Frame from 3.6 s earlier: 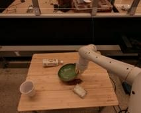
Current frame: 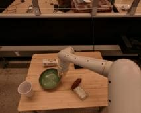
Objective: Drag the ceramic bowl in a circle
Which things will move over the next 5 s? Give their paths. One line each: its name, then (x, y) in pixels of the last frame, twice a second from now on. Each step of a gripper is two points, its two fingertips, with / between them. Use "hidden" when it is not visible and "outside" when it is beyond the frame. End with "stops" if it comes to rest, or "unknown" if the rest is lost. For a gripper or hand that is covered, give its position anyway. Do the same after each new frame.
green ceramic bowl: (50, 79) (51, 81) (49, 82) (50, 75) (50, 76) (50, 77) (50, 77) (50, 78) (50, 79) (50, 80) (50, 81)
robot's right gripper: (61, 76)/(60, 76) (62, 79)/(61, 79) (60, 79)/(59, 79) (60, 71)/(59, 71) (65, 71)/(65, 71) (75, 72)/(74, 72) (75, 78)/(74, 77) (71, 82)/(70, 82) (63, 83)/(62, 83) (58, 82)/(57, 82) (57, 77)/(56, 78)

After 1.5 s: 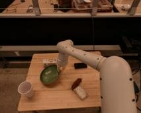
green ceramic bowl: (50, 75) (50, 76) (50, 77) (50, 77) (50, 78) (50, 79) (50, 80) (50, 81) (50, 82) (50, 83) (51, 83)
robot's right gripper: (60, 71)/(59, 71) (65, 71)/(65, 71) (75, 72)/(74, 72) (75, 78)/(74, 77) (71, 82)/(70, 82) (63, 83)/(62, 83) (58, 82)/(57, 82) (57, 77)/(56, 78) (62, 77)/(61, 77) (63, 79)/(62, 79) (62, 81)/(61, 81)

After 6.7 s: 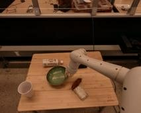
green ceramic bowl: (57, 76) (61, 77) (61, 80) (59, 86) (56, 85) (53, 84) (49, 82) (48, 82) (48, 83) (48, 84) (48, 85)
robot's right gripper: (67, 77)/(66, 76) (71, 78)/(71, 78) (72, 81)/(71, 81) (70, 81)/(69, 82) (65, 84)/(64, 84) (57, 86)/(56, 87) (58, 79)/(57, 79) (60, 76)/(59, 76) (62, 78)/(61, 78) (61, 81)/(60, 81) (59, 81)/(58, 81)

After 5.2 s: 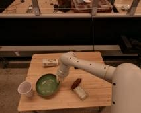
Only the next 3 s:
green ceramic bowl: (48, 85) (51, 81) (54, 76) (61, 76) (64, 83) (58, 90) (53, 91)
robot's right gripper: (59, 82)/(58, 82) (59, 81)/(58, 81) (64, 74)/(63, 74) (72, 75)/(71, 75) (76, 83)/(75, 82) (70, 91)/(69, 91) (63, 85)/(62, 85)

